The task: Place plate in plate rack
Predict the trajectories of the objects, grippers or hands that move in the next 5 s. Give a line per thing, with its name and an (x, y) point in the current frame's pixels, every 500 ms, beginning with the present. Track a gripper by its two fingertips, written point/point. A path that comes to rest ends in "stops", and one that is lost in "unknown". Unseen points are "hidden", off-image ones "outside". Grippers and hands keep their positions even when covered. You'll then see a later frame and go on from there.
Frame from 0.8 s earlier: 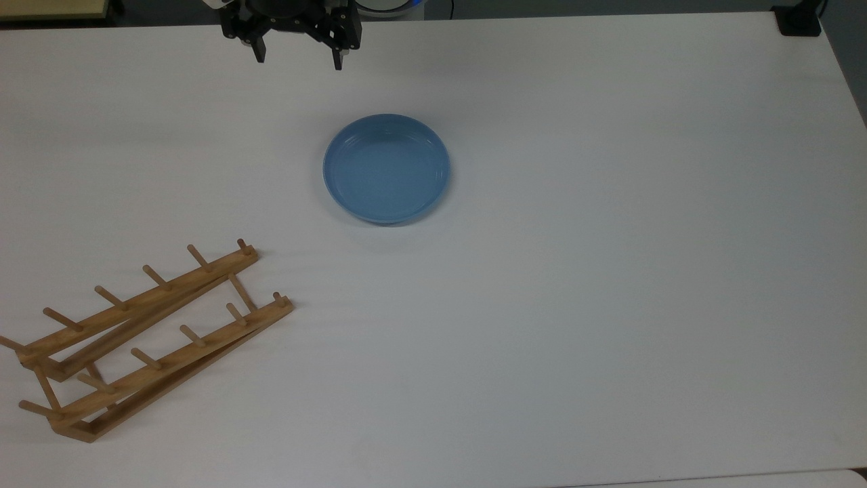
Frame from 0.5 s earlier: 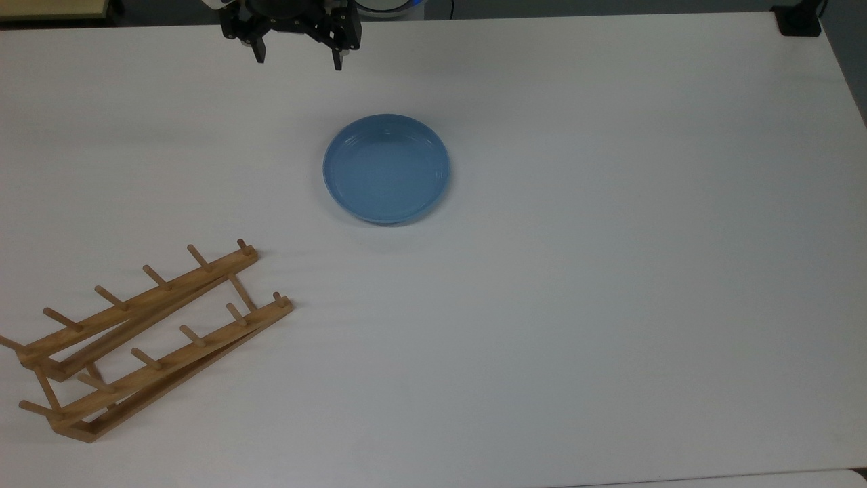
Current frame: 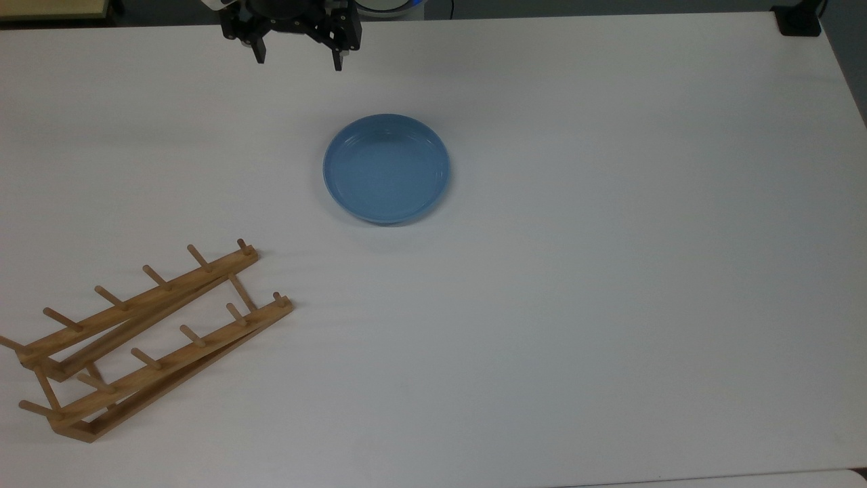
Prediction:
blue plate: (386, 169) (386, 169) (386, 169) (386, 169) (386, 169) (401, 180) (405, 180) (353, 183) (279, 195) (197, 215) (170, 221)
gripper: (266, 57)/(336, 64) (270, 78)/(339, 77) (268, 121)/(328, 109) (284, 162)/(332, 152) (304, 190)/(343, 182) (339, 194)/(346, 192) (347, 193)/(351, 192) (306, 163)/(310, 162) (197, 171)/(202, 171) (103, 166)/(109, 167) (91, 181)/(97, 182)

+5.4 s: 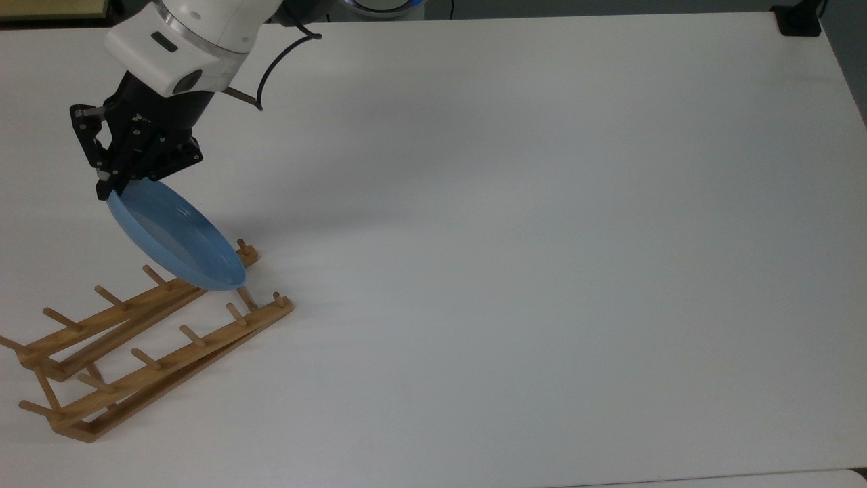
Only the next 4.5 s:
blue plate: (176, 232) (177, 236) (202, 248) (220, 257) (213, 254) (211, 250) (218, 258) (221, 264) stops
gripper: (102, 194)/(107, 195) (101, 195)/(106, 196) (136, 209)/(140, 210) (161, 226)/(165, 227) (152, 220)/(156, 222) (161, 214)/(165, 216) (169, 223)/(173, 224) (170, 229)/(191, 236) (161, 216)/(227, 238) (235, 194)/(309, 218)

